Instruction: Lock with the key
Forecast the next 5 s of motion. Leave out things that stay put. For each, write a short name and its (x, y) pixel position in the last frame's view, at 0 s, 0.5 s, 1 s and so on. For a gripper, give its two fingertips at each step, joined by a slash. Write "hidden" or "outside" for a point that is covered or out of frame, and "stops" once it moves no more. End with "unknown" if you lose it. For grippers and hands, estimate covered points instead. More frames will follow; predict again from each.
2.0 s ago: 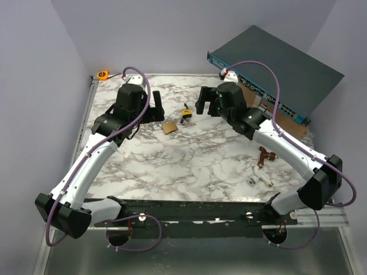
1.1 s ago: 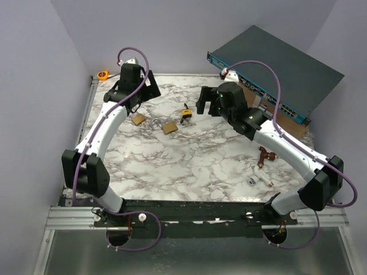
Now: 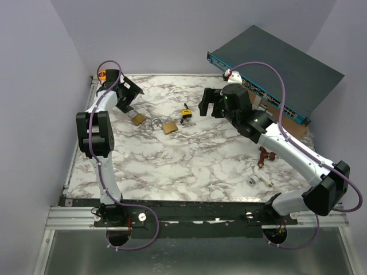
long-shackle brass padlock with keys: (136, 117) (136, 117) (139, 120) (144, 126) (142, 132) (142, 132) (142, 132) (142, 132) (147, 138) (149, 149) (149, 149)
robot's left gripper: (133, 108)/(143, 94) (137, 114)/(144, 98) (139, 117)/(145, 101) (145, 125)/(150, 108) (138, 113)/(150, 98) (132, 130)/(147, 126) (136, 131)/(154, 126) (141, 129)/(156, 118) (153, 134)/(157, 117) (148, 143)/(154, 125) (139, 145)/(156, 136)
robot's right gripper: (200, 105)/(221, 105) (199, 106)/(220, 105) (200, 109)/(220, 108) (205, 114)/(226, 113) (205, 118)/(225, 117) (204, 119)/(224, 118) (204, 118)/(224, 117) (205, 116)/(225, 115) (205, 118)/(225, 117) (204, 121)/(224, 119) (203, 125)/(222, 123)

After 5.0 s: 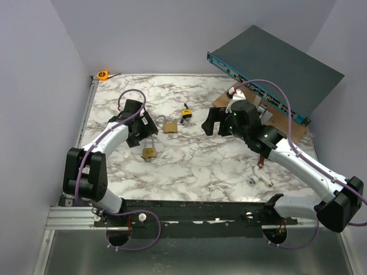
long-shackle brass padlock with keys: (149, 149) (149, 149) (150, 150) (151, 149) (155, 151) (163, 155) (170, 157) (173, 151) (175, 134) (178, 123) (181, 125)
robot's left gripper: (139, 143)/(156, 134) (140, 150)/(157, 142) (147, 156)/(163, 147) (147, 158)/(160, 146) (150, 157)/(157, 150) (163, 161)/(171, 154) (173, 165)/(180, 158) (176, 165)/(183, 158) (174, 160)/(187, 146) (158, 112)/(170, 110) (162, 96)/(169, 112)
robot's right gripper: (203, 125)/(223, 123) (204, 127)/(223, 126) (207, 129)/(226, 128) (207, 132)/(226, 130) (203, 139)/(220, 138) (181, 155)/(194, 153) (179, 162)/(187, 161) (177, 159)/(182, 159) (180, 154)/(181, 154) (184, 114)/(185, 113) (191, 129)/(191, 127)

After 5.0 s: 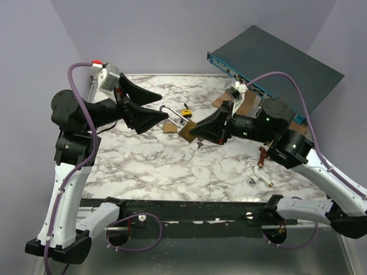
long-shackle brass padlock with keys: (181, 125) (186, 136) (188, 138) (189, 138) (186, 135) (184, 126) (184, 121) (185, 117) (191, 126) (196, 135) (196, 139)
robot's left gripper: (162, 96)/(168, 112) (167, 114)/(168, 128) (173, 126)/(172, 133) (175, 131)/(175, 131) (172, 128)/(172, 129) (167, 116)/(166, 117) (168, 105)/(168, 106) (168, 105)/(168, 105) (169, 113)/(170, 119) (171, 131)/(171, 136) (170, 135)/(170, 142)
robot's right gripper: (190, 128)/(191, 127) (196, 139)/(197, 138) (198, 141)/(198, 140) (199, 140)/(199, 138) (202, 142)/(203, 118) (191, 136)/(189, 112) (190, 130)/(188, 115) (189, 120)/(188, 118) (197, 130)/(197, 127) (204, 138)/(204, 135) (202, 143)/(202, 140)

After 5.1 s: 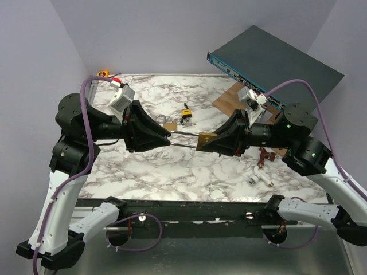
long-shackle brass padlock with keys: (196, 140) (195, 145) (193, 147) (192, 144) (193, 137) (193, 133) (195, 132) (196, 134) (197, 139) (197, 134) (196, 133)
robot's left gripper: (171, 135)/(171, 141) (173, 140)/(173, 140) (171, 149)/(171, 149) (172, 144)/(172, 144) (174, 134)/(174, 135) (176, 130)/(176, 130) (179, 128)/(179, 129) (181, 133)/(181, 133) (186, 152)/(185, 153) (188, 143)/(188, 144) (186, 140)/(186, 141)
robot's right gripper: (202, 144)/(202, 141) (202, 146)/(202, 143) (197, 151)/(196, 148) (197, 148)/(196, 144) (197, 138)/(196, 135) (195, 135)/(195, 132) (197, 134)/(196, 131) (198, 136)/(197, 133) (199, 137)/(198, 133) (197, 128)/(197, 124) (197, 126)/(197, 123)

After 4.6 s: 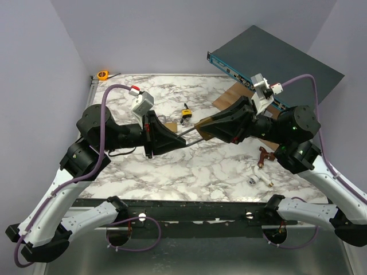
long-shackle brass padlock with keys: (197, 133) (196, 132) (196, 130) (198, 128) (201, 125) (203, 123) (205, 122) (205, 120) (204, 116) (199, 112) (193, 114)
robot's left gripper: (188, 141)/(188, 142) (186, 140)/(186, 140) (185, 136)/(185, 136) (187, 134)/(187, 134) (191, 131)/(191, 132) (193, 126)/(193, 127) (194, 124)/(194, 125) (195, 122)/(195, 123) (197, 117)/(197, 118) (195, 109)/(195, 110) (189, 114)/(189, 115)
robot's right gripper: (197, 127)/(197, 123) (197, 126)/(197, 123) (198, 124)/(197, 121) (199, 123)/(198, 120) (203, 121)/(202, 118) (204, 119)/(203, 115) (205, 119)/(204, 115) (204, 119)/(203, 115) (201, 116)/(200, 112) (198, 108)/(197, 104) (190, 111)/(189, 107)

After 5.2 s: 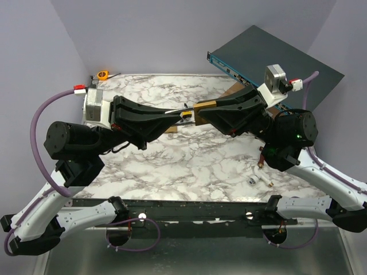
long-shackle brass padlock with keys: (193, 115) (192, 120) (194, 119) (200, 114) (207, 110) (212, 107) (203, 108) (189, 110) (176, 114) (173, 104) (175, 115)
robot's left gripper: (190, 117)/(190, 118) (190, 126)/(190, 127) (195, 132)/(195, 133) (199, 124)/(199, 125) (205, 117)/(205, 118) (213, 116)/(213, 117) (200, 117)/(200, 118) (183, 131)/(184, 132) (173, 127)/(173, 128) (165, 114)/(166, 114) (168, 125)/(168, 125)
robot's right gripper: (190, 113)/(189, 109) (189, 118)/(188, 114) (188, 116)/(187, 112) (193, 109)/(191, 105) (200, 105)/(198, 101) (204, 100)/(203, 96) (184, 108)/(184, 102) (164, 146)/(174, 131) (168, 157)/(180, 140) (183, 141)/(198, 127) (205, 109)/(216, 101)

